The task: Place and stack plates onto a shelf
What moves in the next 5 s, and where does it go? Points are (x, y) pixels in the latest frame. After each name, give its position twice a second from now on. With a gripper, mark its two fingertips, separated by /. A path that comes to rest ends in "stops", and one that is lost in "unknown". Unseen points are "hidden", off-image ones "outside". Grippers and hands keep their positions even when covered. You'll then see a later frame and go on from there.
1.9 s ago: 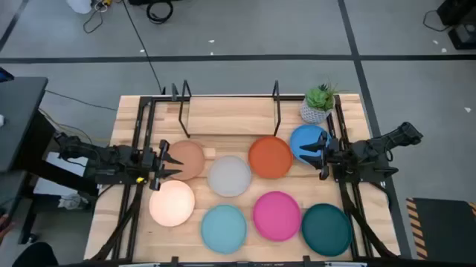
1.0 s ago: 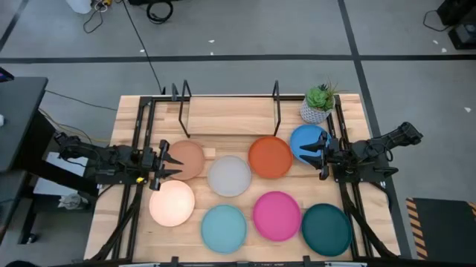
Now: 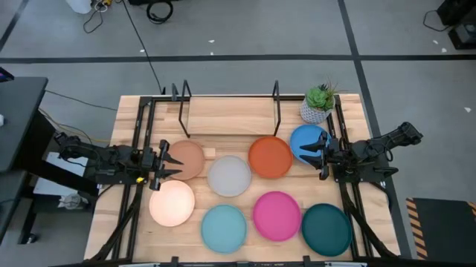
orange plate: (270, 157) (270, 157) (270, 157) (270, 157) (270, 157) (270, 157) (270, 157) (268, 156) (264, 160) (253, 146) (248, 123)
robot's left gripper: (183, 165)/(182, 171) (183, 164)/(182, 171) (181, 162)/(179, 167) (180, 160)/(178, 166) (176, 154)/(175, 160) (175, 140)/(175, 146) (171, 138)/(172, 144) (172, 138)/(173, 144) (172, 138)/(173, 144) (172, 138)/(173, 144) (176, 142)/(177, 147)
robot's right gripper: (299, 155)/(299, 148) (299, 155)/(299, 148) (302, 151)/(302, 143) (307, 160)/(305, 151) (291, 165)/(291, 156) (285, 176)/(284, 168) (279, 182)/(278, 174) (275, 178)/(274, 173) (270, 179)/(270, 179) (258, 171)/(257, 171) (255, 142)/(255, 141)

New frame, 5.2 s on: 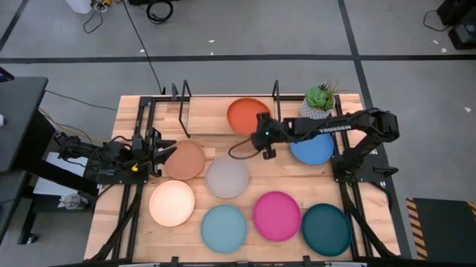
blue plate: (312, 145) (312, 145) (312, 145) (312, 145) (312, 145) (312, 145) (312, 145) (292, 144) (271, 144) (252, 134) (244, 115)
robot's left gripper: (177, 142)/(177, 147) (178, 144)/(179, 149) (181, 150)/(181, 156) (186, 152)/(186, 158) (186, 152)/(186, 158) (185, 166)/(184, 172) (186, 160)/(185, 167) (186, 160)/(185, 167) (184, 158)/(183, 164) (190, 149)/(191, 158) (193, 151)/(194, 161)
robot's right gripper: (254, 136)/(254, 136) (255, 133)/(255, 129) (255, 143)/(255, 139) (248, 141)/(247, 134) (249, 133)/(248, 127) (280, 160)/(281, 154) (300, 164)/(303, 158) (304, 166)/(304, 166) (289, 177)/(289, 177) (262, 153)/(262, 153) (255, 134)/(255, 134)

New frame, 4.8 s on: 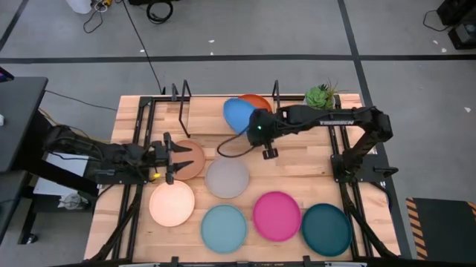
gray plate: (227, 177) (227, 177) (227, 177) (227, 177) (227, 177) (227, 177) (227, 177) (227, 177) (227, 177) (228, 168) (231, 152)
robot's left gripper: (193, 150)/(194, 161) (193, 152)/(194, 162) (195, 162)/(194, 173) (201, 174)/(199, 184) (206, 184)/(203, 194) (210, 182)/(206, 191) (217, 186)/(211, 195) (200, 187)/(196, 196) (209, 186)/(205, 195) (214, 189)/(212, 191) (223, 176)/(223, 176)
robot's right gripper: (255, 138)/(255, 137) (257, 129)/(257, 128) (257, 125)/(256, 120) (247, 152)/(247, 147) (245, 165)/(246, 159) (237, 168)/(238, 162) (241, 179)/(242, 173) (247, 168)/(247, 162) (247, 173)/(248, 166) (249, 173)/(249, 167) (256, 167)/(257, 161)

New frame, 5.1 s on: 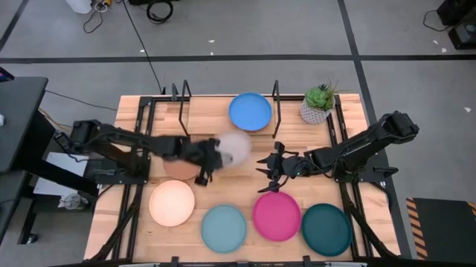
gray plate: (231, 149) (224, 137) (216, 126) (209, 114) (210, 128) (210, 133) (210, 135) (210, 136) (209, 132) (208, 124) (208, 117)
robot's left gripper: (224, 165)/(223, 165) (216, 128)/(216, 128) (213, 130)/(213, 130) (212, 129)/(213, 131) (209, 146)/(211, 152) (209, 131)/(211, 137) (216, 146)/(217, 152) (216, 150)/(218, 160) (212, 145)/(213, 152) (210, 135)/(210, 140) (208, 130)/(209, 135)

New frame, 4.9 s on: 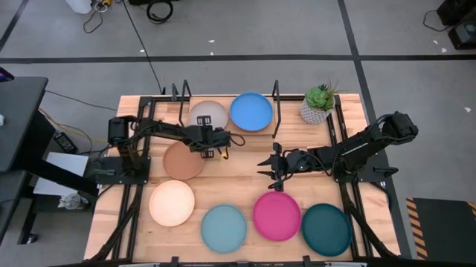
light brown plate: (184, 159) (184, 159) (184, 159) (184, 159) (184, 159) (186, 158) (193, 154) (225, 142) (213, 111) (208, 111) (207, 112)
robot's left gripper: (208, 130)/(209, 135) (209, 128)/(210, 133) (209, 131)/(210, 136) (206, 162)/(210, 167) (203, 162)/(206, 166) (202, 162)/(206, 165) (203, 171)/(203, 171) (231, 161)/(231, 162) (221, 129)/(222, 129) (218, 126)/(219, 127) (219, 121)/(221, 125)
robot's right gripper: (258, 172)/(257, 166) (257, 172)/(257, 166) (257, 172)/(257, 166) (261, 171)/(260, 166) (265, 173)/(264, 167) (266, 178)/(265, 172) (267, 182)/(265, 176) stops

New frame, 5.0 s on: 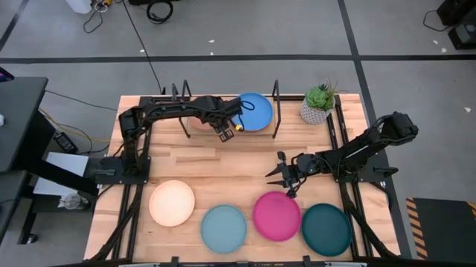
cream plate: (172, 203) (172, 203) (172, 203) (172, 203) (172, 203) (172, 199) (180, 178) (192, 146) (204, 113) (207, 109) (207, 111)
robot's left gripper: (219, 121)/(221, 125) (218, 117)/(221, 122) (223, 138)/(227, 143) (209, 191)/(214, 195) (192, 202)/(198, 205) (190, 206)/(193, 208) (207, 202)/(207, 203) (227, 152)/(227, 152) (215, 126)/(215, 126) (209, 126)/(209, 126) (208, 120)/(209, 127)
robot's right gripper: (267, 183)/(265, 177) (267, 183)/(266, 178) (268, 184)/(266, 178) (268, 184)/(266, 178) (267, 184)/(265, 178) (267, 184)/(265, 179) (267, 184)/(265, 179) (265, 182)/(264, 176) (264, 173)/(263, 167) stops

